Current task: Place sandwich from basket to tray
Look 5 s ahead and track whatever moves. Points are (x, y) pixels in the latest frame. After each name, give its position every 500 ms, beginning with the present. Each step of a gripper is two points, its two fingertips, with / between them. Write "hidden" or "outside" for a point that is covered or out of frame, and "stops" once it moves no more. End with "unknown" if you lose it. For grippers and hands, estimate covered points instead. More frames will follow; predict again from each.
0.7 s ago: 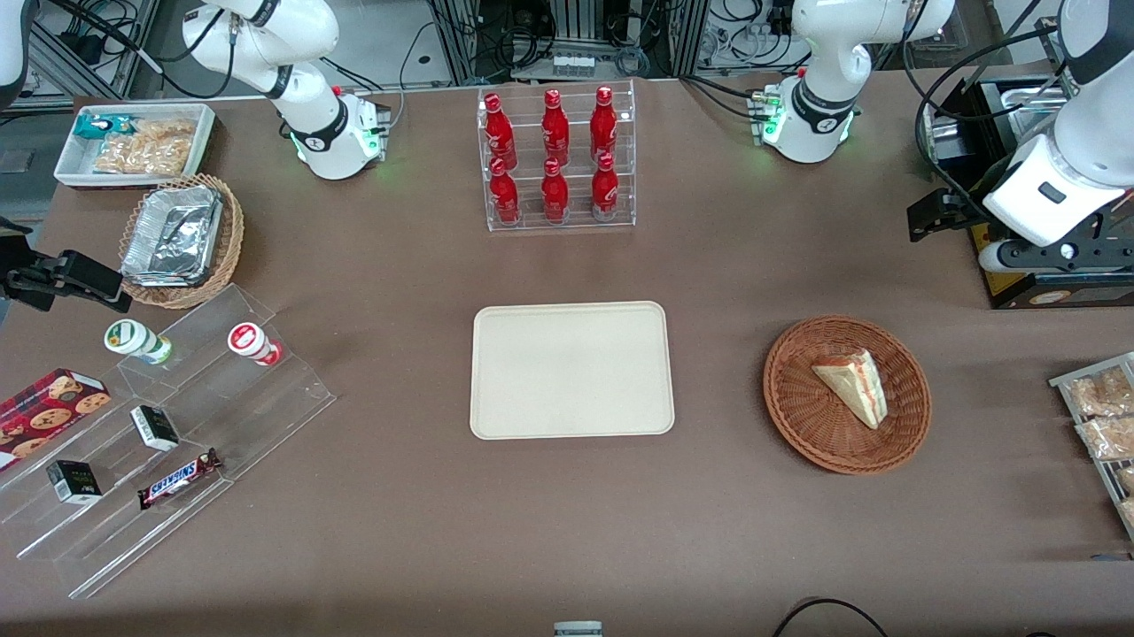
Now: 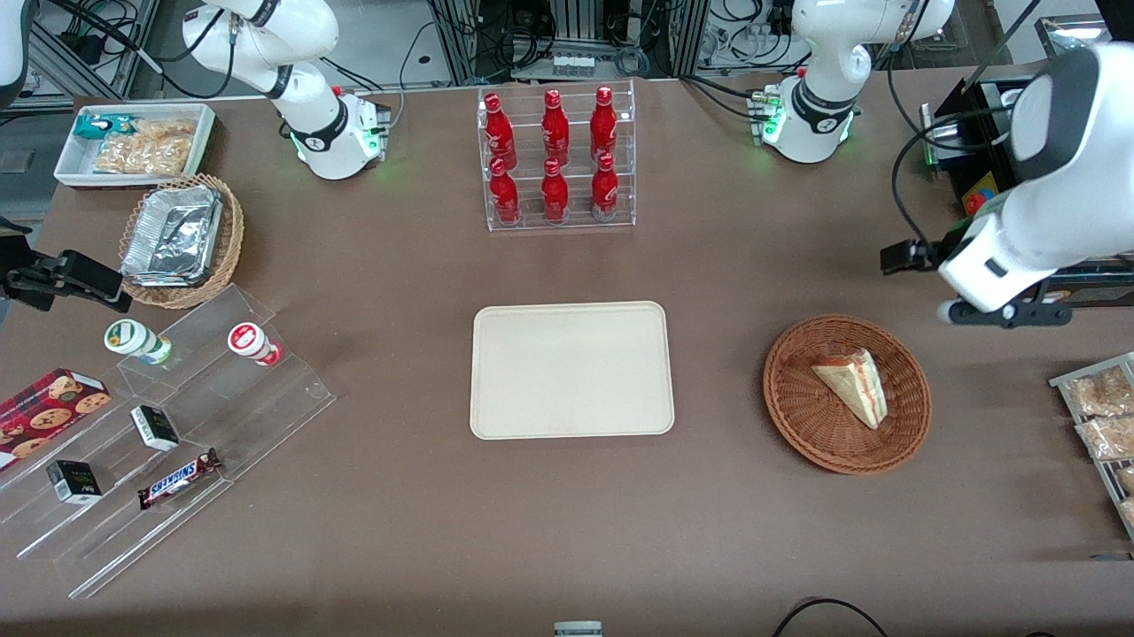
wrapped triangular sandwich: (854, 384) (854, 384) (854, 384) (854, 384) (854, 384) (850, 382) (811, 376) (705, 380) (629, 380) (582, 376) (577, 372)
gripper: (889, 268)/(954, 268) (863, 317)/(918, 314) (851, 345)/(897, 326) (850, 374)/(885, 345) (840, 386)/(868, 354) (846, 376)/(855, 366) (814, 359)/(822, 357) (707, 355)/(715, 354) (627, 357)/(635, 355) (578, 355)/(586, 354) (569, 348)/(577, 347)

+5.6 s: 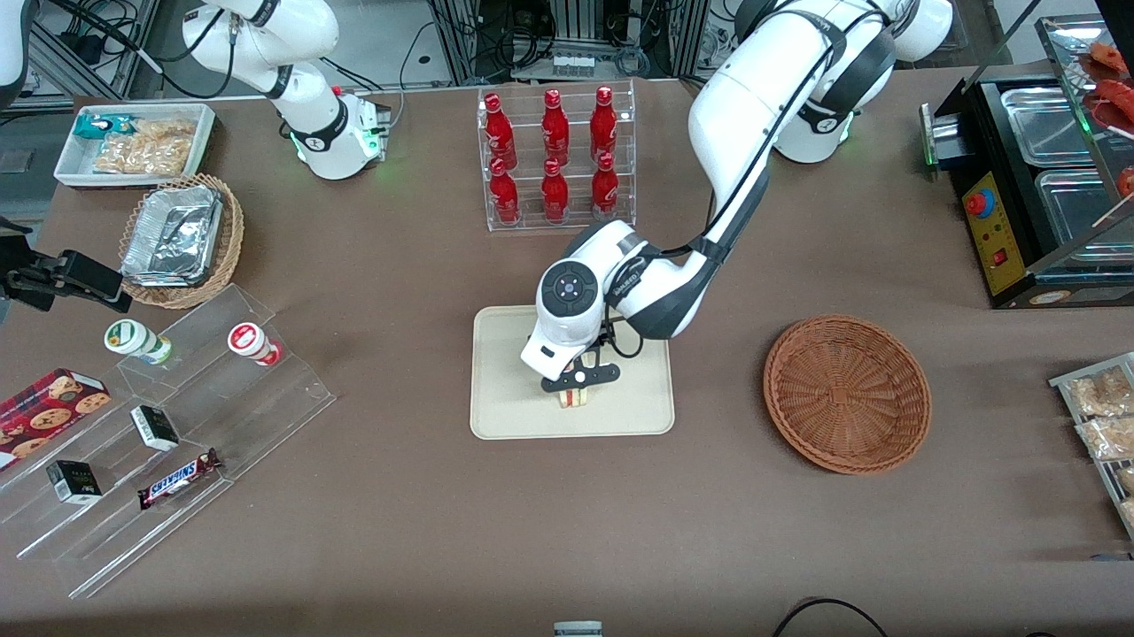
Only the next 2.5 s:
gripper: (550, 354)/(594, 346) (591, 343)/(644, 329) (679, 349)/(732, 329) (756, 332)/(813, 314) (836, 285)/(900, 278) (907, 259)/(976, 260)

